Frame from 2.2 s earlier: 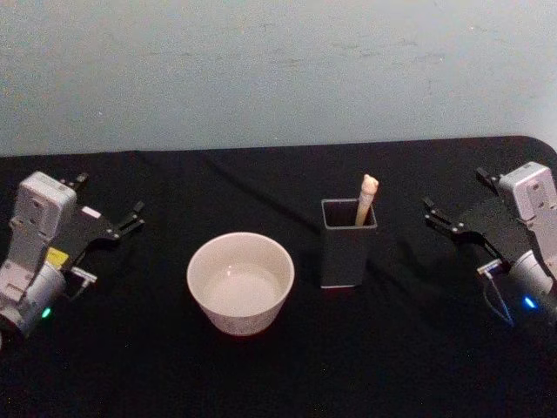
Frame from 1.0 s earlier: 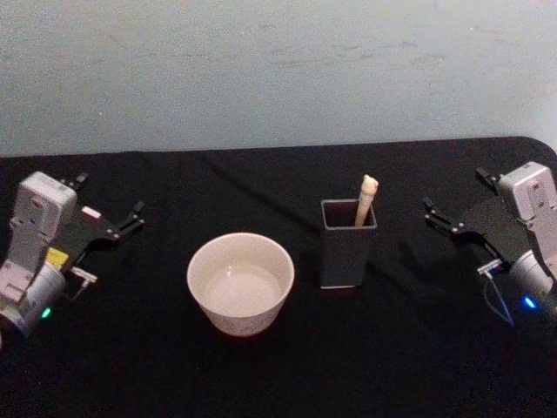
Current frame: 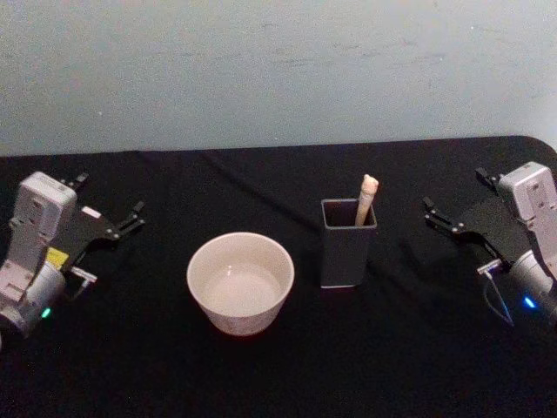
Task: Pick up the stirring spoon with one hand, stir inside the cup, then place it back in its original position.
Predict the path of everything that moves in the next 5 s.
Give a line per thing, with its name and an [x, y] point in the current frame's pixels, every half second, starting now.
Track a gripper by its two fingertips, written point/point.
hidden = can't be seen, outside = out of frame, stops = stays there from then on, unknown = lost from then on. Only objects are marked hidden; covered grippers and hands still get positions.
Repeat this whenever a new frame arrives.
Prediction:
metal spoon with beige handle: [357, 225] [357, 225] [357, 225] [357, 225] [357, 225] [357, 225] [356, 223] [353, 209] [348, 165] [312, 159] [277, 203]
robot's right gripper: [430, 202]/[480, 174] [408, 207]/[456, 179] [363, 210]/[405, 186] [342, 195]/[384, 173] [339, 197]/[380, 175] [345, 193]/[373, 178] [356, 188]/[365, 183] [348, 175]/[358, 170] [359, 113]/[369, 107] [301, 114]/[310, 106] [237, 187]/[244, 177]

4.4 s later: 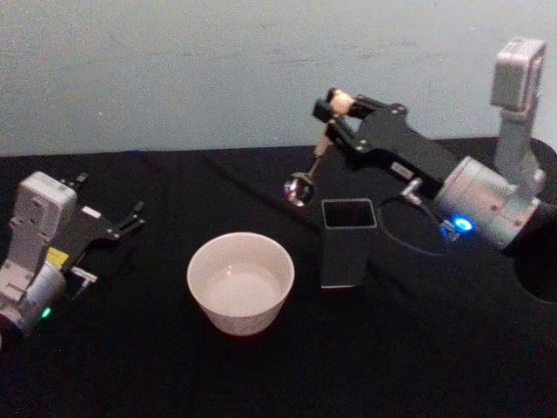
metal spoon with beige handle: [319, 151] [284, 194] [250, 238] [242, 245] [254, 241] [253, 260] [231, 264] [235, 243] [247, 236] [254, 252] [253, 257]
robot's right gripper: [319, 106]/[329, 99] [243, 174]/[251, 164] [228, 214]/[235, 204] [223, 215]/[230, 205] [240, 206]/[247, 196] [240, 230]/[246, 219] [210, 239]/[216, 228] [216, 207]/[223, 197] [227, 200]/[234, 191] [244, 219]/[251, 210] [219, 241]/[225, 230]

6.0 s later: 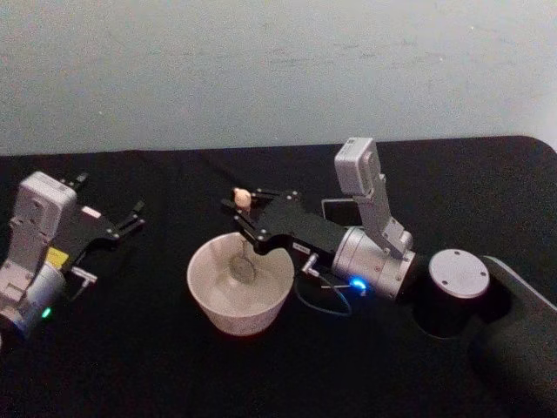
metal spoon with beige handle: [243, 238] [245, 253] [248, 269] [239, 263] [244, 243] [247, 239] [262, 249] [254, 268] [226, 268] [239, 239] [247, 239]
robot's right gripper: [228, 203]/[236, 195] [241, 206]/[249, 197] [238, 234]/[245, 224] [215, 229]/[222, 220] [229, 204]/[237, 196] [234, 203]/[242, 195] [250, 211]/[258, 203] [243, 237]/[250, 228] [211, 236]/[218, 226] [226, 203]/[234, 195] [234, 204]/[242, 195]

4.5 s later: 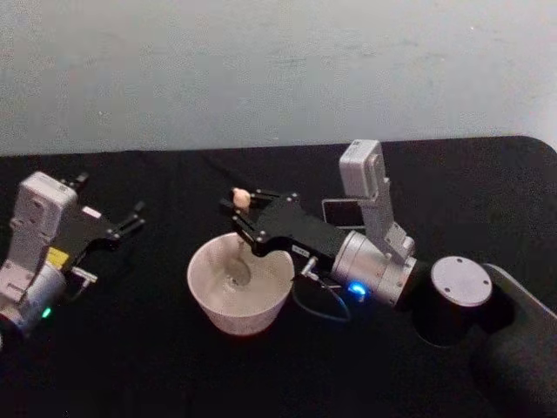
metal spoon with beige handle: [239, 239] [247, 239] [265, 203] [283, 167] [326, 146] [356, 158] [354, 185] [351, 209] [355, 221] [355, 226] [355, 228]
robot's right gripper: [226, 203]/[234, 195] [234, 204]/[242, 195] [234, 202]/[242, 194] [257, 143]/[266, 135] [326, 92]/[336, 84] [357, 116]/[368, 109] [346, 144]/[356, 138] [348, 172]/[358, 168] [355, 183]/[365, 179] [353, 192]/[363, 189] [351, 193]/[363, 188]

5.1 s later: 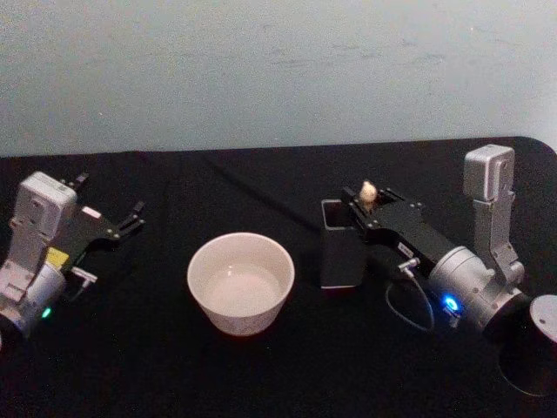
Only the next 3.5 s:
robot's right gripper: [349, 193]/[365, 187] [337, 197]/[375, 182] [347, 163]/[394, 145] [411, 147]/[465, 134] [387, 215]/[435, 200] stops

